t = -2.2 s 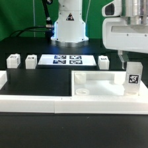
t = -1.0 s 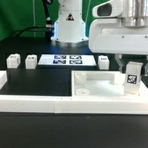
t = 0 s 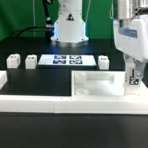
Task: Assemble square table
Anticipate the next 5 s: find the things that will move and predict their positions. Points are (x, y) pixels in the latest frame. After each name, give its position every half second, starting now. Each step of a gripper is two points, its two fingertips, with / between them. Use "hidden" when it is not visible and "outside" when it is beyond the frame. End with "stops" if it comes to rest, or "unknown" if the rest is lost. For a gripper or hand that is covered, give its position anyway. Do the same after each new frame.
gripper: (132, 73)/(136, 76) (118, 75)/(142, 78) (114, 74)/(143, 75) (119, 74)/(141, 74) (125, 74)/(138, 75) (134, 73)/(141, 76) (133, 74)/(137, 77) (125, 75)/(142, 79) (121, 73)/outside (119, 75)/outside (119, 73)/outside

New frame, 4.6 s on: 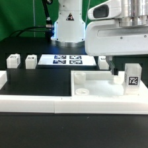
white square tabletop: (105, 86) (105, 86) (104, 86) (105, 84) (106, 82) (105, 84) (105, 85) (105, 85) (106, 86) stops
gripper: (119, 75)/outside (119, 73)/outside (127, 73)/(140, 75) (132, 71)/(141, 76) (144, 73)/(143, 78) (143, 73)/(143, 79) (133, 71)/(147, 79) (119, 73)/(147, 78) (125, 75)/(139, 77) (125, 75)/(134, 78) (127, 75)/(128, 79)

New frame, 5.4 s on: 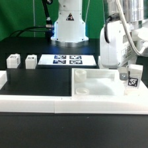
gripper: (130, 74)/(126, 78) (130, 74)/(126, 78) (131, 73)/(124, 81) (131, 73)/(124, 81) (130, 68)/(126, 76) (129, 51)/(135, 55) (128, 50)/(144, 54) (124, 49)/(147, 53) (107, 59)/(130, 60) (104, 61)/(127, 61) (107, 58)/(129, 59)

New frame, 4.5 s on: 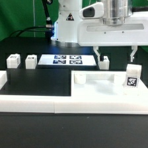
white table leg: (104, 62) (104, 62) (104, 62) (104, 62) (104, 62) (104, 62) (104, 62) (103, 62) (103, 62) (102, 62) (101, 59)
gripper: (104, 61)/(127, 61) (107, 58)/(129, 59) (105, 59)/(125, 58) (95, 56)/(115, 57) (92, 58)/(112, 59) (94, 61)/(113, 62) (96, 61)/(115, 63) (95, 61)/(114, 63) (95, 62)/(112, 64) (98, 62)/(107, 63) (98, 62)/(106, 63)

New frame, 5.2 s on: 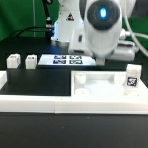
white table leg: (100, 58) (92, 40) (94, 34) (96, 27) (79, 36) (71, 39) (63, 42) (70, 51) (78, 57) (77, 61) (76, 67)
gripper: (96, 57)/(105, 58) (87, 40)/(96, 40) (88, 35)/(99, 34) (90, 23)/(102, 23) (71, 30)/(85, 32) (69, 33)/(83, 34) (53, 38)/(67, 38) (61, 49)/(75, 48) (71, 53)/(85, 52) (66, 53)/(79, 53) (70, 62)/(83, 61)

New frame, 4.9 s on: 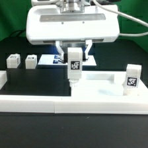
white table leg: (75, 66) (82, 72) (83, 76) (83, 78) (82, 78) (82, 78) (83, 78) (83, 78) (84, 77) (83, 78) (82, 78)
gripper: (67, 62)/(80, 62) (76, 67)/(89, 66) (76, 73)/(89, 73) (75, 75)/(91, 74) (68, 75)/(97, 74) (68, 75)/(97, 74) (68, 69)/(98, 67) (75, 66)/(106, 60) (77, 68)/(108, 62) (77, 69)/(107, 62) (59, 71)/(89, 70)

